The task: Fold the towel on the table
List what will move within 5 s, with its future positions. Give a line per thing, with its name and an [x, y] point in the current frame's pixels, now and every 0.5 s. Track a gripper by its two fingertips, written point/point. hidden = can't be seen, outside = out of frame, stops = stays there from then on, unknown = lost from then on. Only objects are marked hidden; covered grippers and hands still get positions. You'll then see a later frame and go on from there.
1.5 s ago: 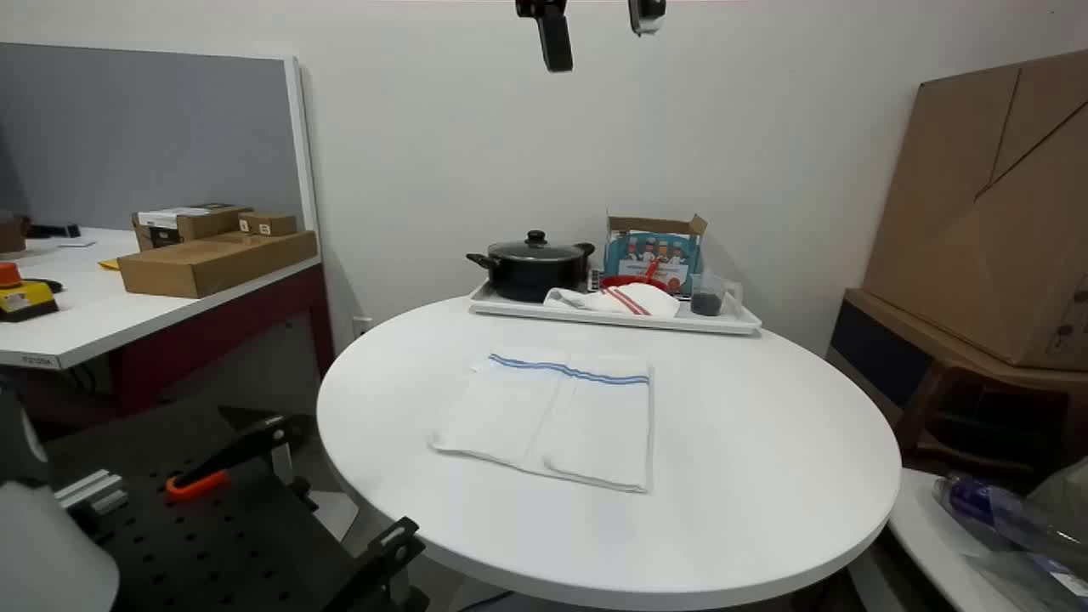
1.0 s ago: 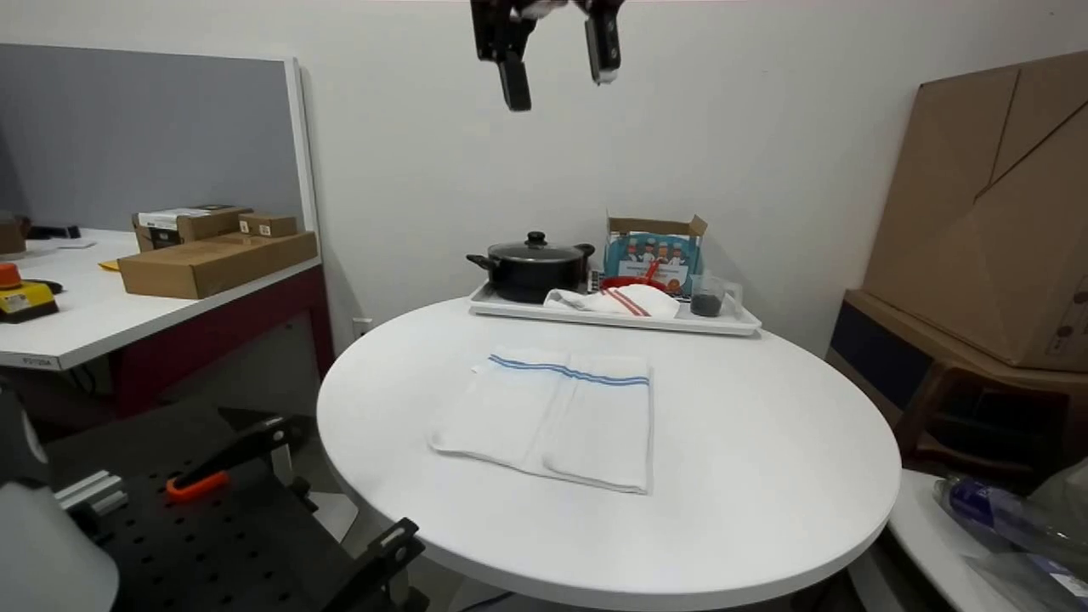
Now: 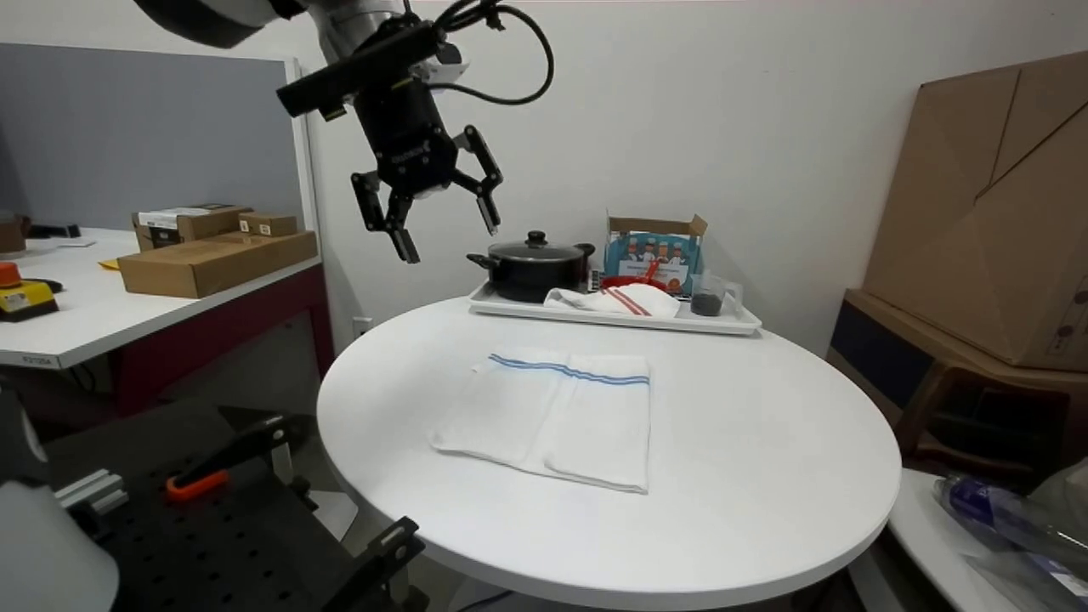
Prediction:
white towel with blue stripes: [552, 418] [552, 418] [552, 418] [552, 418] [552, 418] [552, 418] [552, 418] [552, 418] [556, 418] [562, 418] [593, 424]
gripper: [494, 231]/[421, 260] [474, 292]/[403, 302] [471, 321]/[400, 328] [469, 353]/[398, 370] [484, 376]/[411, 399] [464, 402]/[399, 425] [467, 423]/[398, 444] [477, 433]/[418, 450] [462, 434]/[440, 440] [468, 416]/[466, 417] [539, 371]/[536, 371]

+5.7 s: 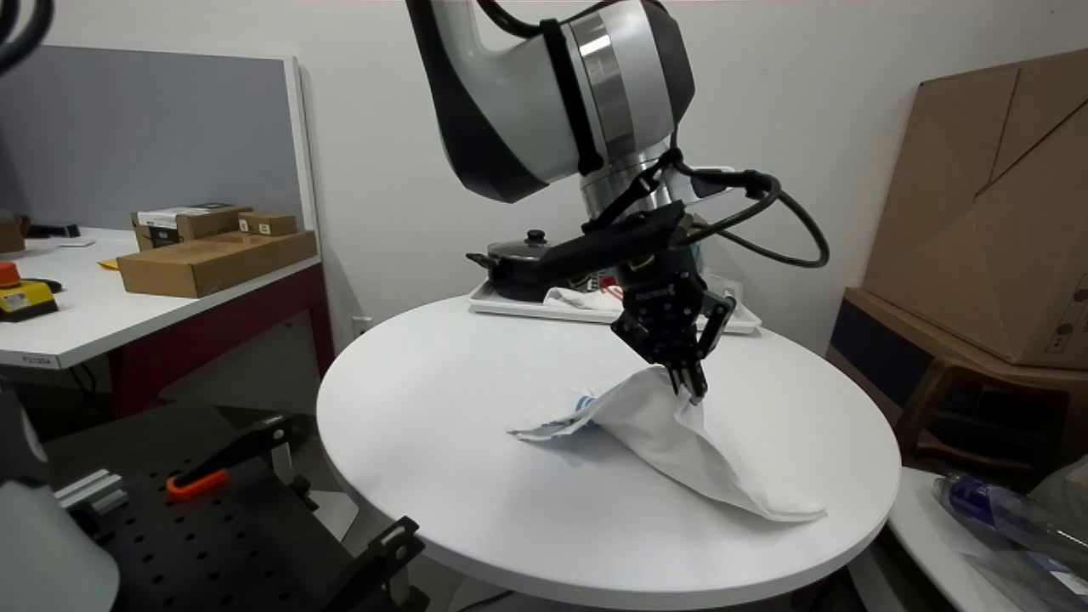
white towel with blue stripes: [663, 440] [671, 453] [677, 460] stops
gripper: [695, 399]/[692, 399] [698, 427]/[695, 427] [717, 439]/[714, 438] [740, 446]/[704, 446] [780, 411]/[704, 422] [819, 378]/[735, 396] [659, 377]/[592, 393] [595, 361]/[528, 384] [570, 375]/[501, 397] [565, 402]/[498, 420] [578, 419]/[514, 437]

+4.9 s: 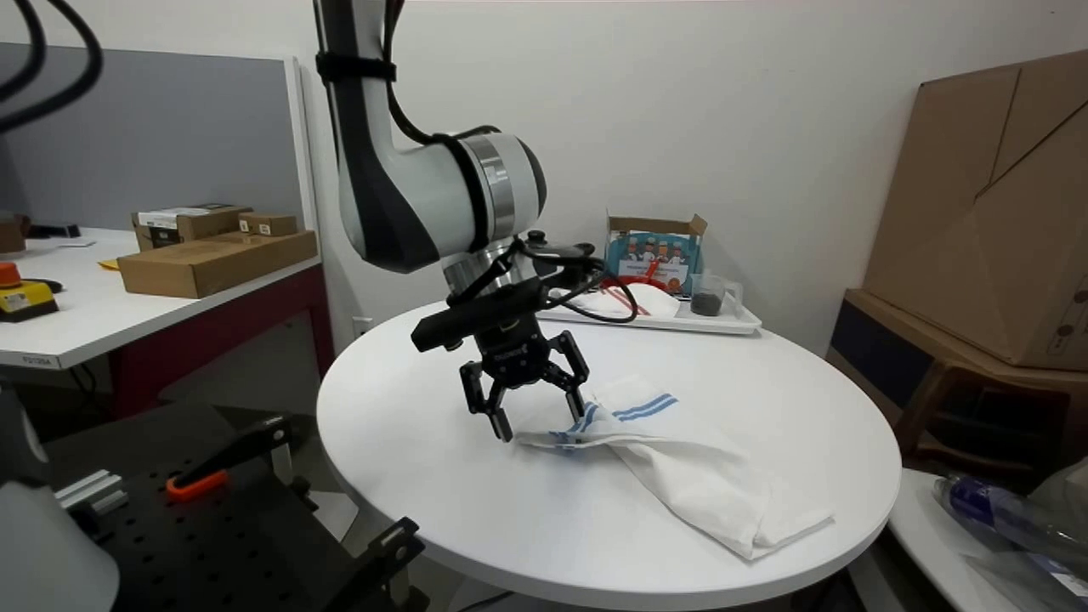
white towel with blue stripes: [678, 464] [678, 464] [680, 464] [683, 464] [686, 464] [689, 460] [692, 457] [700, 454] [704, 457] stops
gripper: [576, 419]/[511, 437] [588, 422]/[525, 441] [584, 435]/[526, 454] [568, 443]/[545, 451] [551, 434]/[547, 435] [563, 395]/[560, 396] [630, 351]/[627, 352] [677, 353]/[673, 354] [676, 365]/[673, 366] [703, 352]/[690, 357] [730, 339]/[686, 360]

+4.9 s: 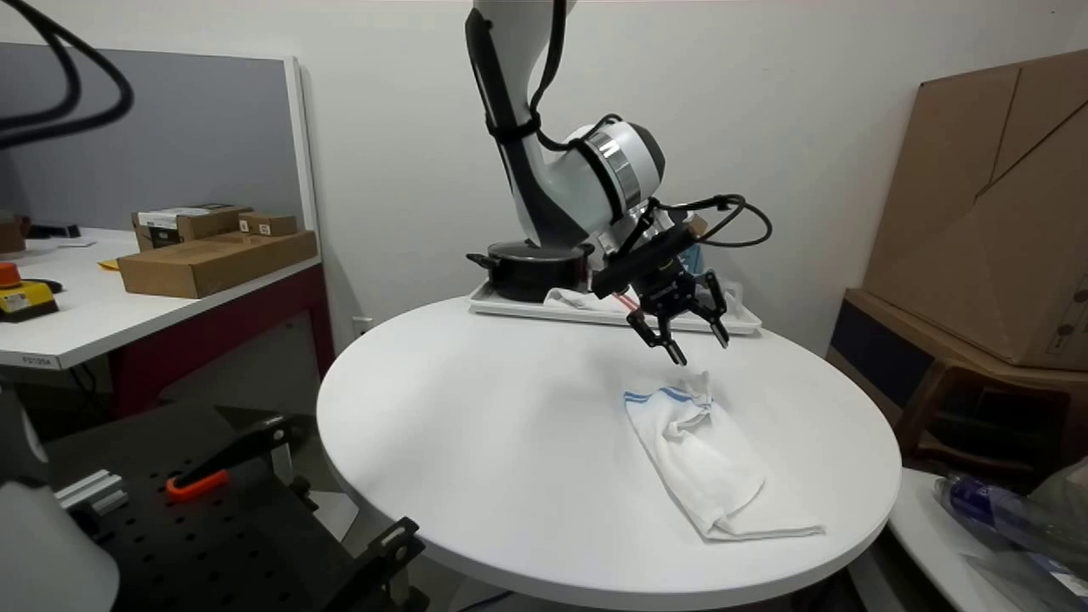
gripper: [722, 344]/[686, 361] [754, 334]/[696, 357] [831, 361]/[750, 370] [824, 420]/[741, 386] [793, 437]/[716, 392] [815, 417]/[733, 382] [837, 462]/[752, 426] [867, 495]/[781, 450] [830, 478]/[761, 432] [799, 495]/[737, 449] [784, 500]/[738, 465]

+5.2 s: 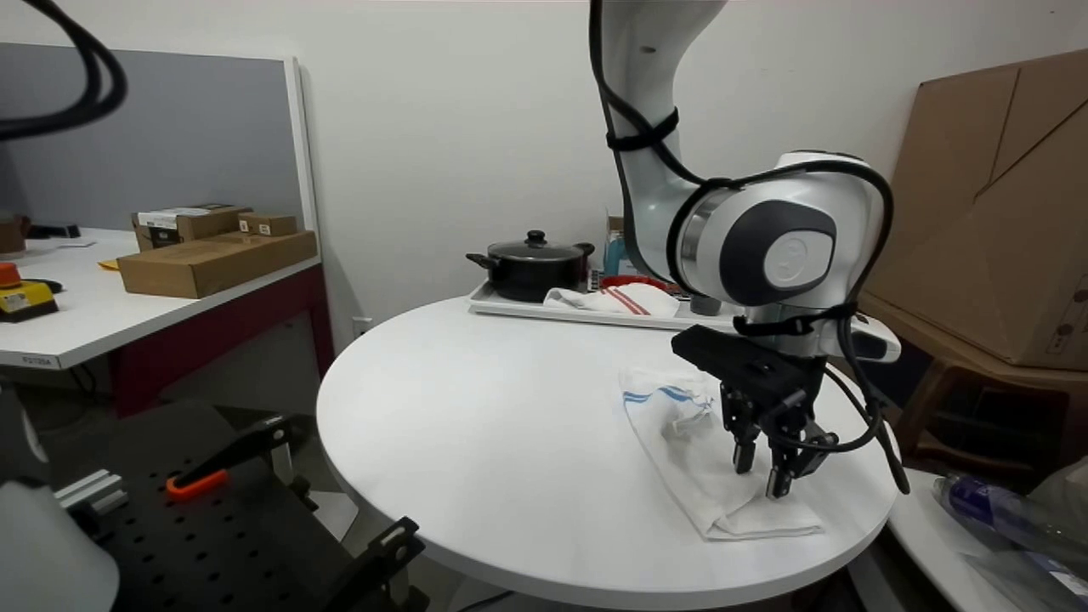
white towel with blue stripes: [711, 462] [712, 462] [722, 463] [748, 473] [764, 481] stops
gripper: [774, 496]/[742, 471] [754, 484]/[753, 482] [779, 478]/[777, 477] [881, 492]/[879, 491] [896, 530]/[855, 505] [898, 553]/[820, 502] outside/[879, 547] [994, 568]/[870, 483] [994, 586]/[872, 490] [1020, 610]/[895, 512] [941, 594]/[845, 511]

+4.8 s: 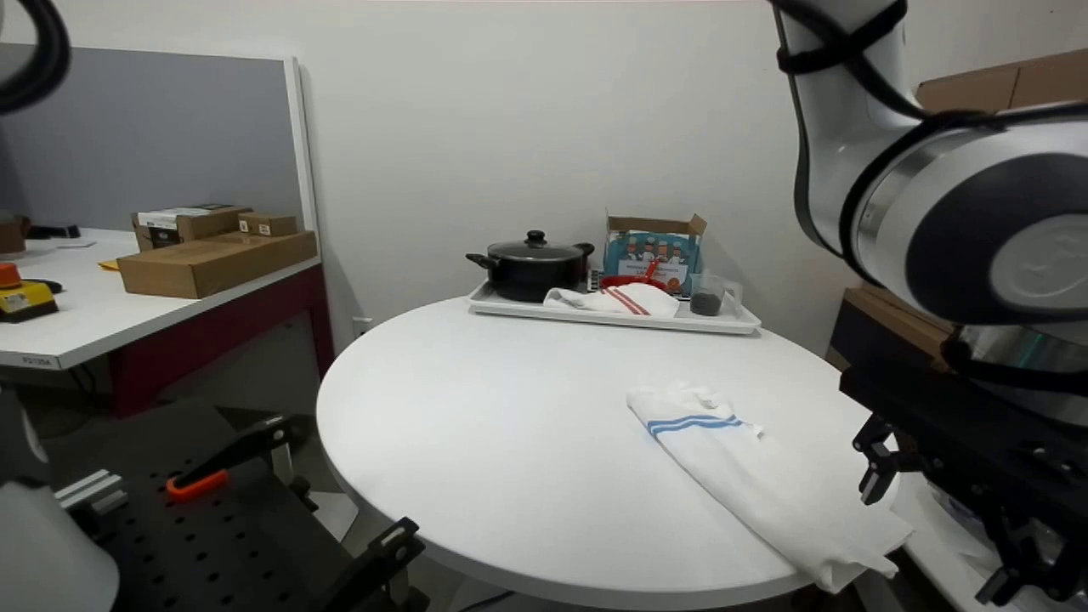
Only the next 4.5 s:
white towel with blue stripes: [765, 483] [765, 483] [763, 471] [760, 457] [780, 430] [745, 390] [700, 365] [702, 390] [695, 406] [635, 387]
gripper: [980, 595]/[872, 507] [898, 597]/[814, 519] [862, 569]/[821, 532] [861, 489]/[857, 486] [857, 408]/[853, 406] [758, 327]/[754, 326] [701, 310]/[699, 310] [710, 339]/[707, 338] [704, 358]/[702, 358] [628, 349]/[624, 349]

